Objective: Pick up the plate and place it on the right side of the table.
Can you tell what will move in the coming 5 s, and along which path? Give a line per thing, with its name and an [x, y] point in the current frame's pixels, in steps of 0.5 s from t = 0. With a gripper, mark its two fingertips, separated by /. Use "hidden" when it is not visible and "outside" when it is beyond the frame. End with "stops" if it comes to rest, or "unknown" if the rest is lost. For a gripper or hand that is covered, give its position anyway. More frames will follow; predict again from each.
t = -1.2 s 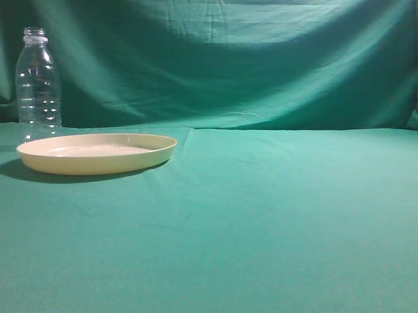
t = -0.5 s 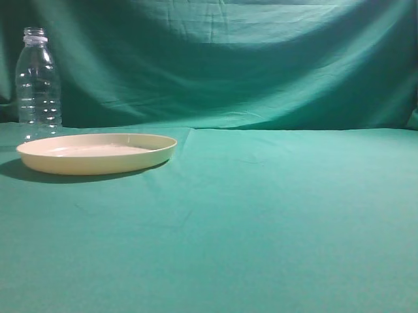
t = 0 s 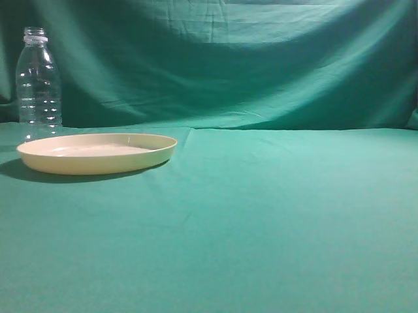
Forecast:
cream round plate: [97, 153] [97, 153] [97, 153] [97, 153] [97, 153] [97, 153] [97, 153] [98, 148] [152, 129] [276, 116] [360, 131]
black robot gripper: outside outside outside outside [190, 66]/[197, 68] [159, 108]/[191, 108] [141, 144]/[183, 145] [157, 138]/[179, 139] [214, 104]/[222, 101] [326, 82]/[335, 79] [398, 87]/[408, 83]

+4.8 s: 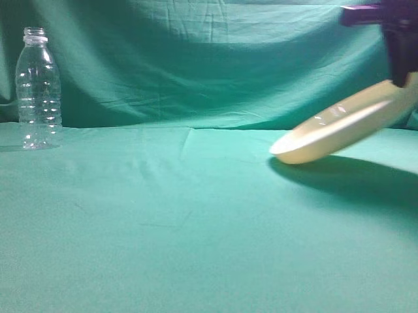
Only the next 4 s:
cream round plate: [348, 119] [373, 144] [383, 157] stops

